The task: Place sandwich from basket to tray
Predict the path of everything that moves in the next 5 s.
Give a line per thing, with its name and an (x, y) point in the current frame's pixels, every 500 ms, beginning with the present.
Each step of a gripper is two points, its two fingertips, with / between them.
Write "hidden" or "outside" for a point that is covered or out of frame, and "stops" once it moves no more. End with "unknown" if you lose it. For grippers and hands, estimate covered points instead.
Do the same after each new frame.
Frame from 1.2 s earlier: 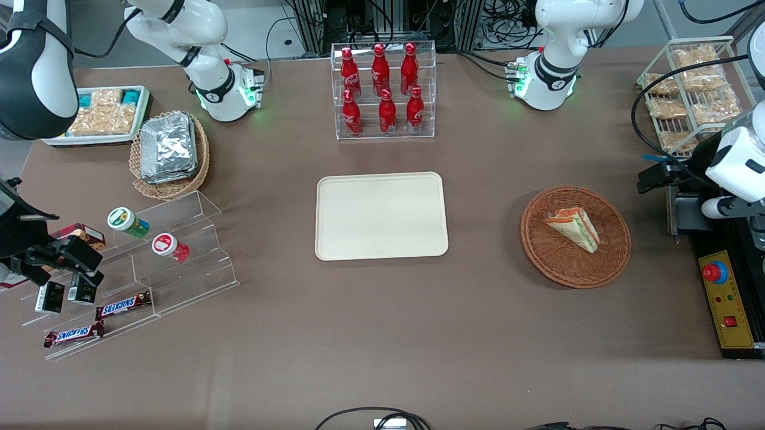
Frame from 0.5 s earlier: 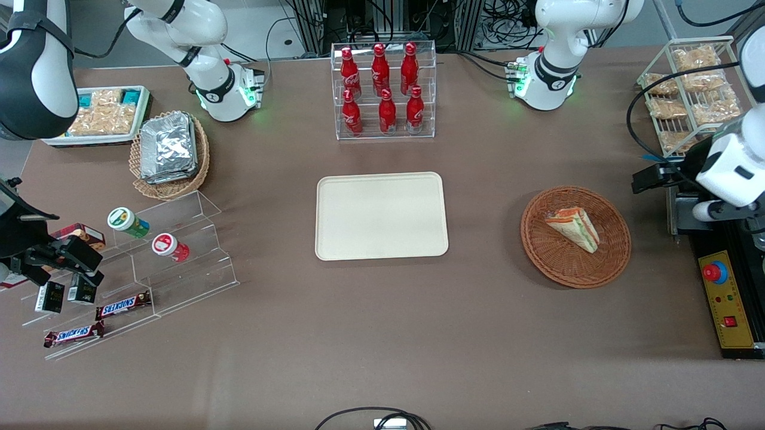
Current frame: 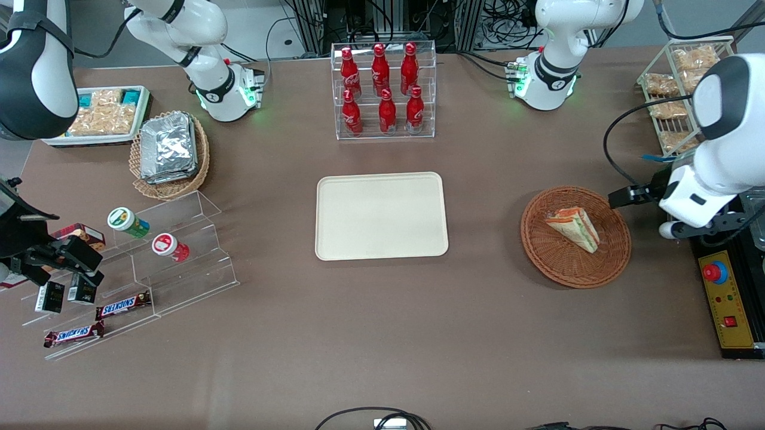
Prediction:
wrapped triangular sandwich: (575, 227) (575, 227) (575, 227) (575, 227) (575, 227) (580, 227) (595, 226) (593, 225) (533, 221) (468, 215) (439, 211)
gripper: (613, 204)/(654, 197) (596, 212)/(631, 201) (583, 218)/(613, 204) (575, 225)/(599, 206) (564, 231)/(586, 211) (566, 231)/(578, 219) (578, 224)/(585, 219) (595, 218)/(602, 215) (528, 206)/(536, 207) (463, 194)/(470, 196) (424, 197)/(431, 199)

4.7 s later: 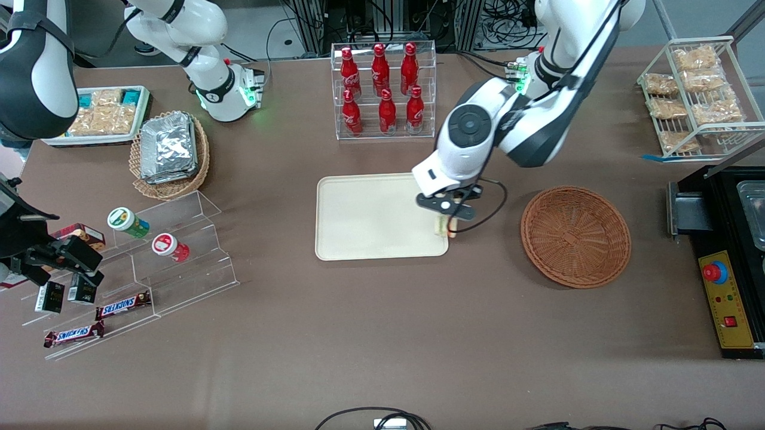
wrapped triangular sandwich: (448, 213) (434, 210) (420, 209) (410, 207) stops
gripper: (447, 196)/(454, 198) (421, 196)/(427, 198) (417, 201)/(423, 202) (407, 199)/(413, 200) (406, 196)/(412, 197) (398, 196)/(422, 200) (407, 218)/(440, 218) (458, 251)/(494, 241) (541, 256)/(577, 238) (600, 238)/(642, 222) (633, 216)/(680, 205)

